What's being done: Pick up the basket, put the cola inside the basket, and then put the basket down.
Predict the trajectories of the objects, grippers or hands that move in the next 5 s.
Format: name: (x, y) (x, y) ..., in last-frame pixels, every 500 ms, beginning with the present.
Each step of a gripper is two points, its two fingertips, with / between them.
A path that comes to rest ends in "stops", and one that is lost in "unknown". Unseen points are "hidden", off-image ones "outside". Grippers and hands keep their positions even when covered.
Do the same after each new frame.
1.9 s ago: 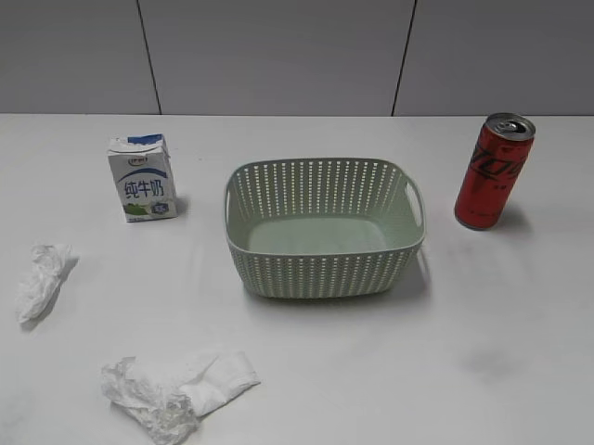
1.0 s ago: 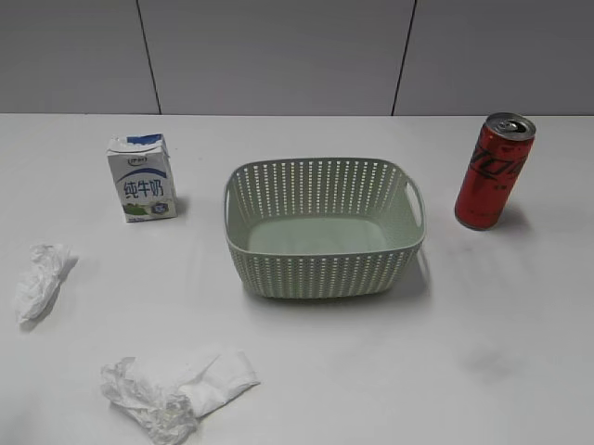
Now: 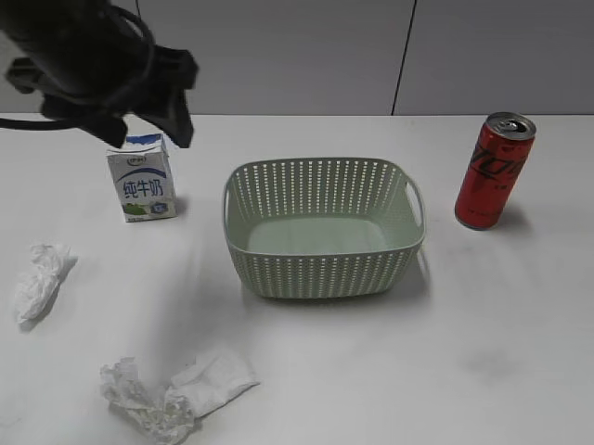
green perforated plastic basket: (324, 228) (324, 228) (324, 228) (326, 228) (324, 228) (320, 204) (314, 186) (298, 225) (283, 257) stops
robot's left gripper: (132, 138)/(189, 140) (204, 186)/(254, 185) (213, 241)/(260, 238) (239, 245)/(255, 243) (245, 247)/(245, 247) (230, 228)/(230, 228) (222, 171)/(222, 171) (180, 252)/(180, 252) (175, 266)/(175, 266) stops
robot's right gripper: outside outside outside outside outside outside outside outside outside outside (520, 51)/(570, 51)

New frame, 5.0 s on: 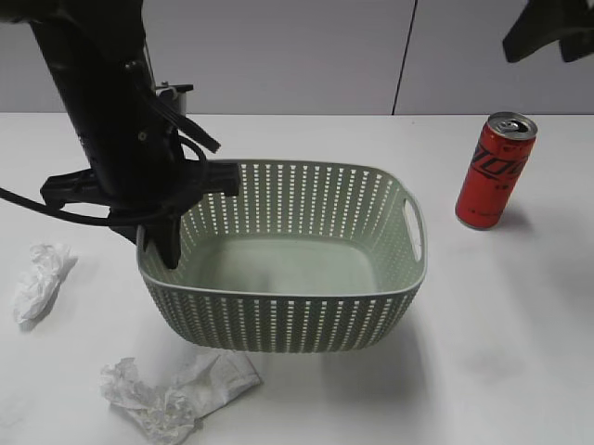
green perforated plastic basket: (281, 256) (281, 256) (281, 256) (280, 255) (278, 255) (278, 255) (278, 255) (278, 252) (279, 253) (281, 248) (281, 239)
robot's left gripper: (173, 265)/(173, 265) (173, 264)/(173, 264) (173, 264)/(173, 264) (172, 263)/(172, 263) (171, 263)/(171, 263) (171, 263)/(171, 263) (171, 263)/(171, 263) (170, 262)/(170, 262) (171, 263)/(171, 263) (174, 257)/(174, 257) (178, 249)/(178, 249)
robot's right gripper: (511, 52)/(560, 53) (460, 135)/(500, 133) (462, 135)/(502, 132) (506, 49)/(553, 47) outside outside outside outside outside outside outside

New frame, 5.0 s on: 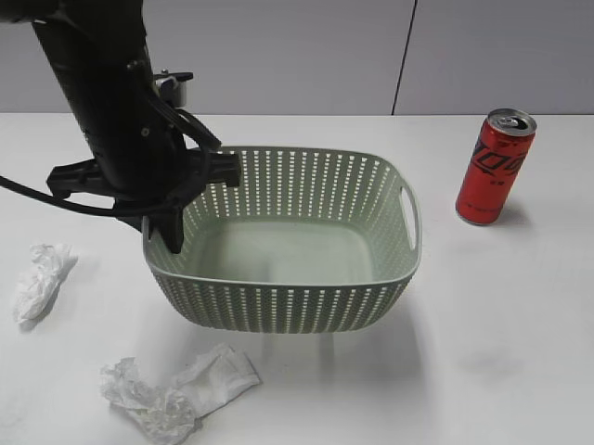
green perforated plastic basket: (281, 239) (281, 239) (282, 238) (283, 237) (283, 236) (292, 240) (297, 245) (297, 250) (295, 253) (294, 255) (293, 260)
red cola can: (495, 167) (495, 167) (495, 167) (494, 167) (492, 167) (516, 131) (466, 89) (380, 146) (346, 212) (343, 227) (342, 230)
robot's left gripper: (178, 249)/(178, 249) (178, 248)/(178, 248) (178, 248)/(178, 248) (180, 246)/(180, 246) (180, 246)/(180, 246) (193, 247)/(193, 247) (205, 258)/(205, 258) (202, 262)/(202, 262) (200, 264)/(200, 264) (198, 265)/(198, 265) (197, 269)/(197, 269)
robot's right gripper: outside (528, 44)/(588, 39) (488, 127)/(539, 120) (479, 137)/(528, 129) (477, 151)/(519, 145) (498, 132)/(541, 125) (487, 22)/(538, 18) (342, 124)/(390, 108) (327, 210)/(371, 190) (316, 182)/(369, 159) (456, 40)/(512, 30)

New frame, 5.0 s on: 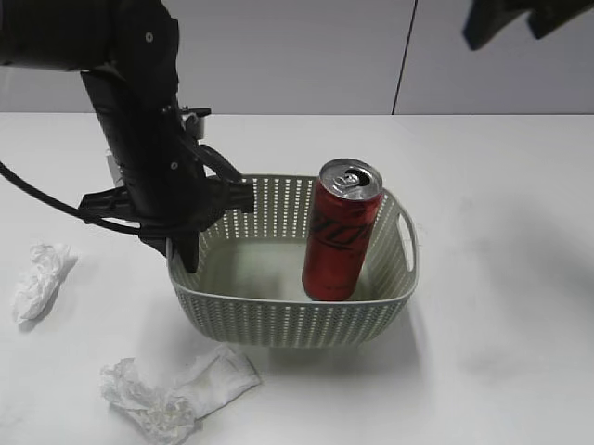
green perforated plastic basket: (292, 261) (292, 261) (291, 262) (291, 261) (292, 261) (298, 253) (310, 238) (321, 223) (327, 218) stops
red cola can: (342, 230) (342, 230) (342, 231) (342, 231) (342, 230) (346, 227) (355, 220) (365, 214) stops
robot's left gripper: (196, 270)/(196, 270) (195, 271)/(195, 271) (194, 272)/(194, 272) (195, 271)/(195, 271) (195, 270)/(195, 270) (195, 270)/(195, 270) (217, 246)/(217, 246) (230, 205)/(230, 205) (230, 240)/(273, 232) (193, 201)/(250, 187) (53, 105)/(118, 106)
robot's right gripper: (478, 39)/(535, 30) (569, 48)/outside outside outside outside outside outside stops

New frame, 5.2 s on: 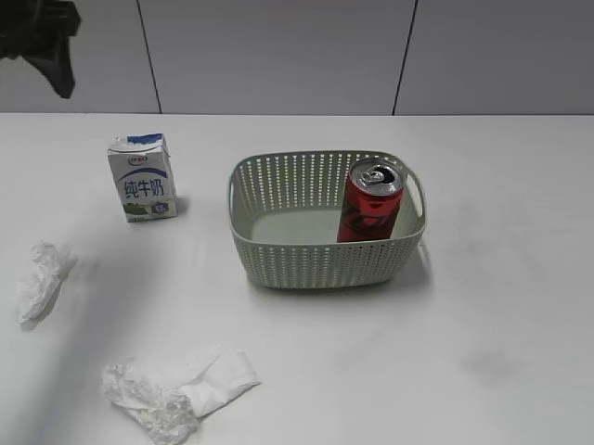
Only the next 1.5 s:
robot's left gripper: outside/(62, 90) outside outside outside

